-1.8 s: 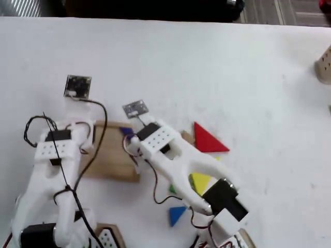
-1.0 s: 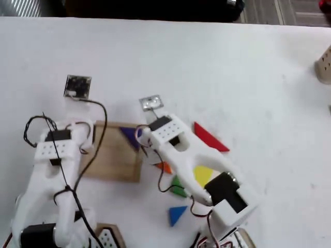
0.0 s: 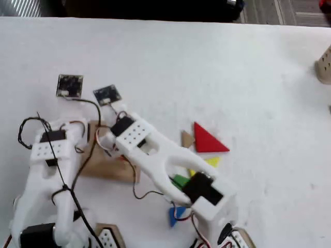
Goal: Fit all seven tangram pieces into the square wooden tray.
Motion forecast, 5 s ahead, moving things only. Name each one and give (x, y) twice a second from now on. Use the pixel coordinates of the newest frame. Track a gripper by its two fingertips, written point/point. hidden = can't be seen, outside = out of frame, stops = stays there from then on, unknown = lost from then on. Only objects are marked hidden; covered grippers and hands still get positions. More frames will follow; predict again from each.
left gripper: (82, 138)/(88, 137) (82, 138)/(88, 137) (88, 141)/(95, 141) (95, 144)/(102, 145) (103, 148)/(110, 151) (111, 154)/(120, 159) (119, 160)/(130, 166) (120, 157)/(135, 164) (119, 153)/(137, 160) (118, 151)/(133, 158) (112, 148)/(124, 152)
right gripper: (114, 157)/(124, 150) (108, 157)/(118, 149) (143, 150)/(155, 144) (179, 144)/(191, 140) (201, 140)/(214, 138) (203, 140)/(216, 138) (206, 140)/(218, 139) stops

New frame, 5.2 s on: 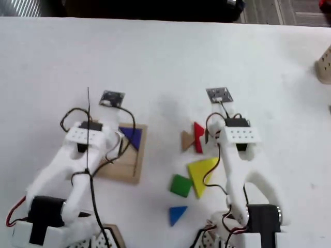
orange parallelogram: hidden hidden hidden hidden hidden (97, 147) (100, 147) (106, 156) (109, 159) (112, 160) (115, 162)
left gripper: (108, 147)/(119, 150) (99, 146)/(110, 148) (98, 144)/(110, 146) (98, 141)/(109, 143) (98, 136)/(110, 138) (98, 132)/(111, 134) (98, 133)/(109, 133) (103, 143)/(112, 144) (104, 147)/(113, 150) (104, 150)/(113, 154) (106, 153)/(114, 158)

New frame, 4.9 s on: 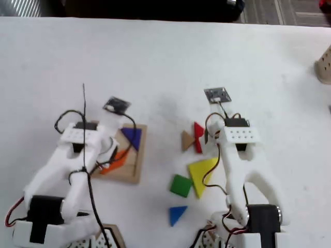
orange parallelogram: (114, 162) (120, 163) (126, 164) (130, 165) (129, 165) hidden hidden (118, 152) (119, 152) (123, 154) (128, 156)
square wooden tray: (113, 151) (116, 152) (118, 153) stops
purple triangle: (133, 136) (135, 137) (138, 137) stops
left gripper: (104, 153)/(113, 157) (110, 156)/(118, 160) (116, 158)/(123, 163) (120, 160)/(128, 165) (127, 166)/(135, 171) (135, 172)/(142, 178) (130, 161)/(138, 167) (113, 150)/(121, 154) (108, 151)/(116, 154) (113, 152)/(120, 155) (118, 153)/(126, 156)

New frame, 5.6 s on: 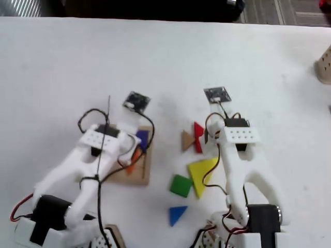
orange parallelogram: (133, 158) (141, 160) (141, 160) (141, 160) (141, 160) (142, 162) (153, 167) (153, 167) (152, 165) (150, 158) (151, 154)
square wooden tray: (121, 154) (122, 154) (122, 154) (122, 154) (122, 154) (124, 154) (135, 159) (135, 159) (134, 157) (131, 152) (133, 150)
purple triangle: (140, 138) (142, 138) (142, 138) (142, 138) (142, 138) (145, 139) (156, 144) (156, 144) (155, 142) (151, 135) (152, 133)
left gripper: (125, 154)/(133, 158) (131, 160)/(139, 165) (136, 165)/(143, 171) (108, 143)/(116, 145) (79, 135)/(88, 134) (87, 136)/(97, 135) (100, 142)/(109, 142) (104, 143)/(114, 144) (109, 141)/(118, 142) (109, 135)/(118, 136) (109, 132)/(119, 132)

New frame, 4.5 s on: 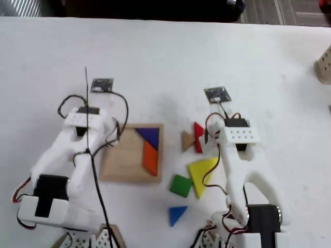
small blue triangle: (176, 214) (176, 214) (176, 214) (176, 214) (176, 214) (176, 214) hidden hidden hidden (156, 197) hidden
green square: (181, 185) (181, 185) (181, 185) (181, 185) (181, 185) hidden (181, 184) (181, 180) (181, 173) (181, 167) (181, 164)
left gripper: (109, 135)/(118, 136) (109, 132)/(119, 132) (107, 125)/(125, 126) (88, 125)/(105, 123) (74, 125)/(90, 122) stops
right gripper: (206, 141)/(218, 139) (206, 141)/(218, 139) (206, 141)/(218, 139) (212, 139)/(223, 138) (200, 176)/(204, 164) (182, 206)/(178, 194) (172, 222)/(167, 206) (169, 219)/(167, 202) (165, 214)/(165, 196) (161, 208)/(163, 191) (163, 207)/(165, 188)

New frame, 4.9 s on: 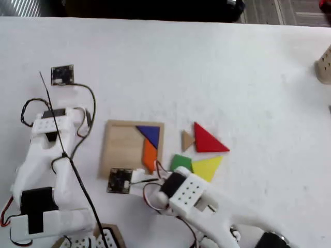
right gripper: (160, 206)/(162, 189) (169, 209)/(171, 188) (168, 208)/(169, 187) (163, 210)/(164, 190) (161, 212)/(161, 191) (163, 213)/(159, 195) (164, 214)/(159, 198) (165, 214)/(161, 201) (166, 211)/(164, 200) (171, 191)/(174, 179) (156, 173)/(165, 165)

